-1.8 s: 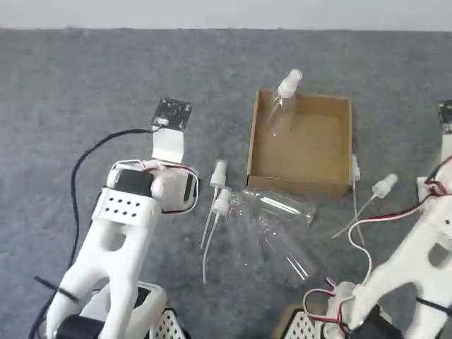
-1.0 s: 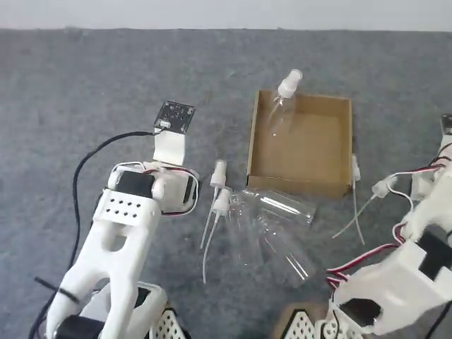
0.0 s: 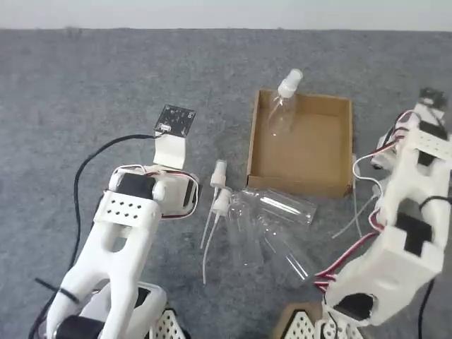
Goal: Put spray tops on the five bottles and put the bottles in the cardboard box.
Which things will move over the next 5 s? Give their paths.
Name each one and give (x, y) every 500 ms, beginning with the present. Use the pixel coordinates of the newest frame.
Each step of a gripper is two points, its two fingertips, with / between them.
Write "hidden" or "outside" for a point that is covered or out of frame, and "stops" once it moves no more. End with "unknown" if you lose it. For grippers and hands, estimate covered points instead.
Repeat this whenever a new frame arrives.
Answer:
white spray top: (371, 200) (373, 198) (329, 191) (254, 187) (192, 186) (189, 196) (184, 196) stops
left gripper: (166, 202)/(182, 204) (165, 202)/(181, 204) (155, 199)/(171, 200) (141, 194)/(157, 193) (130, 191)/(147, 188) stops
right gripper: (374, 176)/(395, 189) (375, 177)/(390, 187) (327, 169)/(341, 174) (247, 167)/(262, 167) (183, 167)/(199, 165) (188, 172)/(207, 171) (242, 160)/(262, 156) (369, 154)/(390, 155) (391, 162)/(412, 166) (382, 162)/(403, 165) (362, 164)/(381, 165)

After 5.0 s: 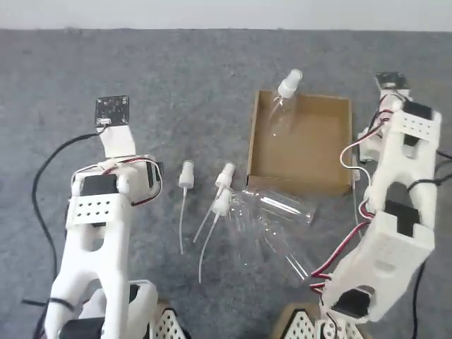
white spray top: (355, 191) (355, 191) (354, 191) (354, 191) (353, 190) hidden (373, 169) (312, 169) (210, 169) (211, 186) (204, 189)
cardboard box: (300, 143) (300, 143) (299, 143) (299, 143) (294, 142) stops
right gripper: (362, 164)/(381, 165) (358, 166)/(377, 167) (354, 167)/(373, 168) (352, 168)/(371, 168) (347, 168)/(365, 167) (353, 169)/(367, 169) (364, 156)/(377, 157) (305, 148)/(319, 148) (201, 150)/(215, 147) (201, 164)/(215, 162) (199, 165)/(221, 163)

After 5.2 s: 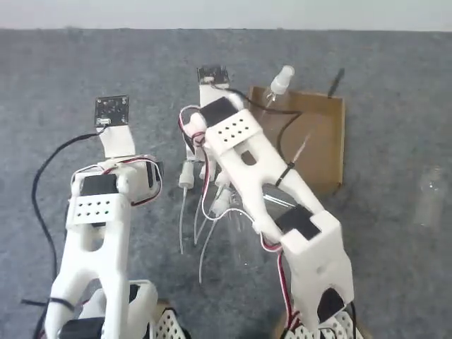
white spray top: (184, 196) (184, 196) (184, 196) (184, 196) (172, 198) (167, 189) (131, 155) (94, 120) (95, 109) (121, 113) (146, 118)
clear plastic bottle: (429, 198) (429, 198) hidden (429, 198) hidden hidden hidden (207, 191) (203, 191) (196, 193) (189, 194)
left gripper: (131, 193)/(148, 190) (131, 193)/(148, 190) (151, 182)/(171, 182) (164, 170)/(184, 172) (171, 174)/(184, 177) (166, 162)/(179, 165) (125, 127)/(143, 127) (84, 92)/(106, 89) (82, 78)/(105, 74) (106, 77)/(128, 74) (130, 77)/(150, 75)
right gripper: (200, 159)/(221, 157) (244, 145)/(265, 138) (380, 171)/(408, 171) (411, 190)/(443, 195) (408, 194)/(443, 203) (410, 196)/(438, 206) (321, 195)/(348, 192) (233, 194)/(258, 179) (192, 195)/(218, 175) (184, 197)/(212, 177) (176, 200)/(206, 179)

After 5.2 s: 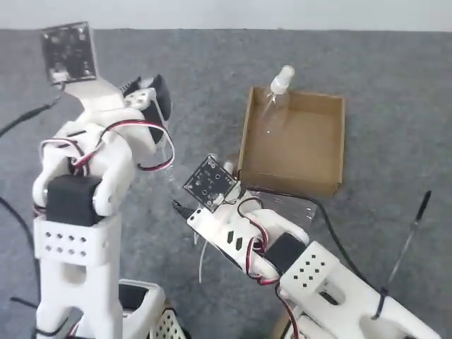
white spray top: (157, 120) (171, 140) (184, 148) (190, 139) (218, 124) (218, 81) (195, 101) (233, 105) (312, 73) (342, 62) (331, 65)
clear plastic bottle: (186, 194) (192, 179) (199, 184) (204, 174) (227, 151) (226, 113) (205, 134) (234, 138) (304, 106) (330, 90) (321, 91)
left gripper: (140, 77)/(160, 75) (156, 104)/(174, 104) (175, 120)/(194, 122) (171, 108)/(206, 112) (143, 114)/(179, 119) (181, 157)/(215, 170) (185, 157)/(225, 183) (187, 158)/(230, 182) (181, 157)/(221, 171) (155, 145)/(174, 148) (153, 144)/(157, 145)
right gripper: (172, 201)/(203, 180) (176, 184)/(206, 163) (184, 193)/(214, 166) (188, 183)/(216, 156) (207, 153)/(239, 137) (205, 114)/(239, 100) (185, 141)/(216, 126) (210, 137)/(248, 123) (281, 101)/(324, 95) (314, 85)/(347, 84) (307, 84)/(338, 85)

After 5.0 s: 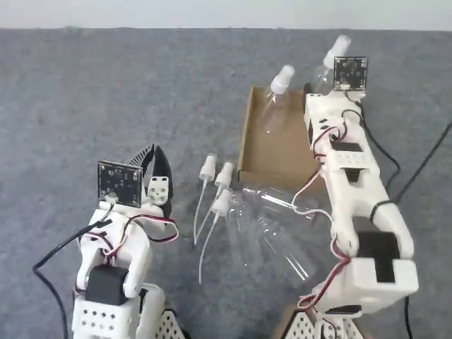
white spray top: (331, 65) (326, 76) (325, 79) (332, 80) (337, 83) (338, 78) hidden hidden hidden (334, 97) (334, 97)
clear plastic bottle: (321, 91) (316, 100) (317, 103) (322, 104) (325, 106) (328, 102) hidden hidden hidden (327, 120) (327, 120)
right gripper: (307, 84)/(338, 85) (304, 93)/(333, 94) (303, 95)/(334, 96) (306, 96)/(342, 97) (307, 95)/(347, 96) (311, 88)/(353, 89) (314, 71)/(365, 72) (317, 58)/(377, 59) (308, 119)/(358, 109) (273, 198)/(305, 175) (267, 219)/(293, 191)

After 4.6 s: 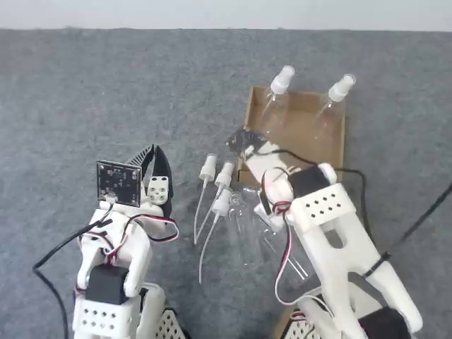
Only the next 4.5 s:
clear plastic bottle: (282, 202) (282, 202) (279, 204) (270, 205) (267, 194) (274, 186) (353, 177) (398, 196) (401, 202) (402, 203)
left gripper: (153, 144)/(157, 145) (153, 144)/(157, 145) (153, 144)/(157, 145) (153, 144)/(157, 145) (153, 144)/(157, 145) (153, 144)/(157, 145) (157, 145)/(162, 146) (178, 168)/(190, 171) (194, 167)/(211, 172) (195, 169)/(208, 172)
right gripper: (265, 212)/(294, 187) (267, 220)/(293, 192) (269, 219)/(291, 193) (267, 220)/(285, 196) (263, 208)/(281, 186) (274, 202)/(292, 180) (346, 194)/(371, 177) (390, 213)/(415, 197) (392, 219)/(417, 203) (393, 220)/(417, 203)

